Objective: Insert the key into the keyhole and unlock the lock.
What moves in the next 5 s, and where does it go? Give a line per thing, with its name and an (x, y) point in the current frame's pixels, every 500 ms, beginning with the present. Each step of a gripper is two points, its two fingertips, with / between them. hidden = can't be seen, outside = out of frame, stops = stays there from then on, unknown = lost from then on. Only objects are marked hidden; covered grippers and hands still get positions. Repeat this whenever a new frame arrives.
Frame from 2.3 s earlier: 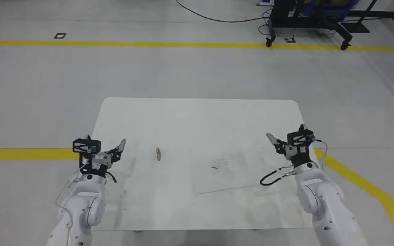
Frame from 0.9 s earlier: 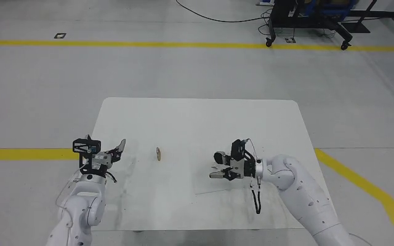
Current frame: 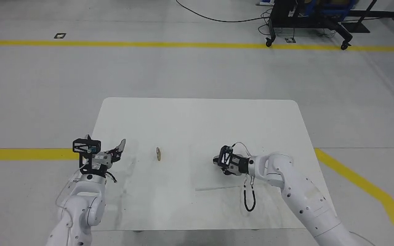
small silver key: hidden hidden (226, 149) (215, 157) (219, 154) (227, 146) (229, 140) (228, 134) (228, 129) (221, 122) (211, 114)
thin translucent white sheet: (225, 167) (233, 155) (232, 152) (220, 160) (224, 158) (229, 156) (231, 156) (232, 158) stops
robot's left gripper: (89, 137)/(128, 141) (89, 137)/(128, 141) (90, 133)/(130, 138) (148, 100)/(181, 122) (202, 116)/(215, 152) (209, 134)/(211, 169) (197, 101)/(210, 139) (170, 85)/(192, 121) (147, 88)/(178, 102) (171, 104)/(184, 115) (188, 115)/(196, 128)
robot's right gripper: (213, 162)/(213, 162) (225, 144)/(225, 144) (227, 146)/(228, 146) (211, 154)/(211, 154) (218, 151)/(218, 151) (224, 142)/(224, 142) (229, 141)/(229, 140) (227, 135)/(227, 135) (227, 123)/(228, 123) (225, 119)/(225, 119) (214, 108)/(214, 108)

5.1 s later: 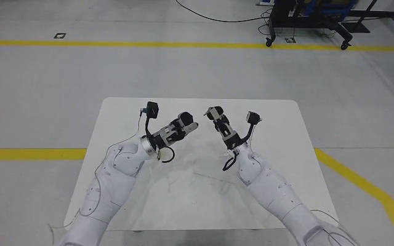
small silver key: (209, 113) (202, 117) (201, 119) (200, 120) (199, 121) (197, 120) (188, 108) (190, 127) (195, 152) (195, 160) (194, 161)
robot's left gripper: (191, 117)/(197, 126) (195, 120)/(199, 126) (198, 123)/(201, 127) (193, 119)/(198, 125) (197, 122)/(199, 125) (196, 122)/(196, 122) (182, 107)/(182, 107) (185, 126)/(185, 126) (191, 153)/(191, 154) (191, 160)/(191, 161) (189, 160)/(189, 160)
robot's right gripper: (211, 107)/(211, 107) (205, 112)/(205, 112) (203, 114)/(203, 114) (207, 114)/(207, 114) (201, 116)/(201, 116) (201, 116)/(201, 116) (205, 123)/(205, 117) (202, 143)/(207, 126) (204, 160)/(203, 144) (197, 158)/(196, 151) (194, 161)/(193, 157)

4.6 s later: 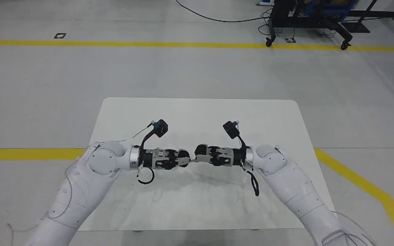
small silver key: (195, 161) (193, 161) (196, 157) (205, 151) (214, 145) (223, 139) (223, 139) (223, 139) (223, 139) (223, 139) (218, 124)
brass padlock: hidden hidden hidden hidden hidden (158, 154) (158, 154) (159, 153) (162, 154) (170, 130) (174, 128)
robot's left gripper: (191, 160)/(191, 161) (189, 160)/(189, 160) (185, 148)/(187, 156) (182, 134)/(188, 157) (143, 153)/(161, 182) (143, 151)/(167, 170) (150, 151)/(165, 160) (155, 151)/(163, 155) (158, 154)/(158, 154) (170, 122)/(170, 122) (167, 119)/(167, 119)
robot's right gripper: (196, 159)/(195, 152) (194, 162)/(193, 158) (197, 157)/(197, 157) (224, 139)/(224, 139) (224, 139)/(224, 139) (224, 139)/(224, 139) (224, 139)/(224, 139) (224, 139)/(224, 139) (224, 139)/(224, 139) (224, 139)/(224, 139) (226, 122)/(226, 122)

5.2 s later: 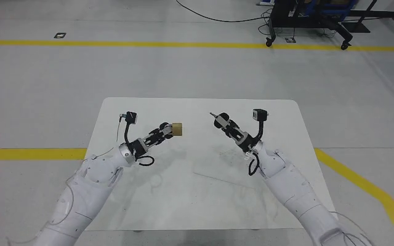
small silver key: (215, 116) (195, 113) (184, 122) (195, 121) (201, 123) (199, 128) (196, 133) (198, 131) (199, 129) (200, 128) (198, 126)
brass padlock: (174, 129) (187, 141) (179, 138) (181, 131) (183, 124) (185, 124) (187, 124) (190, 120) stops
robot's left gripper: (173, 127)/(173, 127) (186, 138)/(186, 138) (182, 130)/(182, 130) (181, 125)/(181, 125) (185, 119)/(186, 119) (183, 119)/(183, 119) (189, 119)/(189, 119) (191, 116)/(191, 115) (193, 116)/(193, 116) stops
robot's right gripper: (216, 116)/(216, 116) (196, 113)/(196, 113) (185, 122)/(185, 122) (194, 115)/(194, 115) (203, 123)/(203, 123) (196, 127)/(196, 128) (197, 133)/(197, 133) (200, 131)/(200, 131) (201, 128)/(201, 129) (200, 128)/(200, 128) (200, 125)/(200, 126)

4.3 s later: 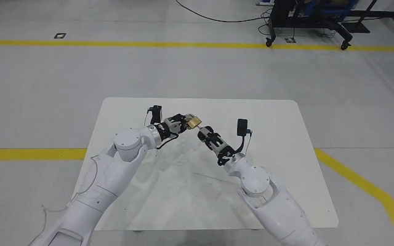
small silver key: (200, 129) (199, 126) (198, 124) (197, 124) (197, 126) (197, 126) (198, 123) (199, 123) (201, 125) (203, 125) (206, 118)
robot's left gripper: (194, 117)/(194, 117) (194, 117)/(194, 117) (192, 117)/(192, 116) (191, 120)/(191, 119) (196, 119)/(196, 119) (196, 118)/(196, 118) (196, 113)/(196, 113) (199, 114)/(199, 114) (201, 116)/(201, 116) stops
robot's right gripper: (201, 128)/(201, 128) (200, 126)/(200, 126) (201, 117)/(205, 130) (214, 111)/(206, 129) (197, 124)/(197, 125) (196, 124)/(196, 124) (202, 123)/(197, 132) (201, 125)/(196, 136) (201, 128)/(201, 129) (204, 126)/(204, 126) (215, 120)/(215, 121)

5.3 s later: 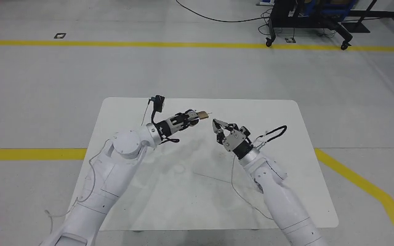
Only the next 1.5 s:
small silver key: (207, 114) (209, 132) (211, 150) (213, 165)
brass padlock: (199, 116) (201, 133) (203, 151) (204, 165)
robot's left gripper: (198, 114)/(198, 114) (210, 129)/(210, 129) (215, 158)/(216, 159) (194, 136)/(219, 134)
robot's right gripper: (213, 119)/(213, 119) (260, 104)/(238, 125) stops

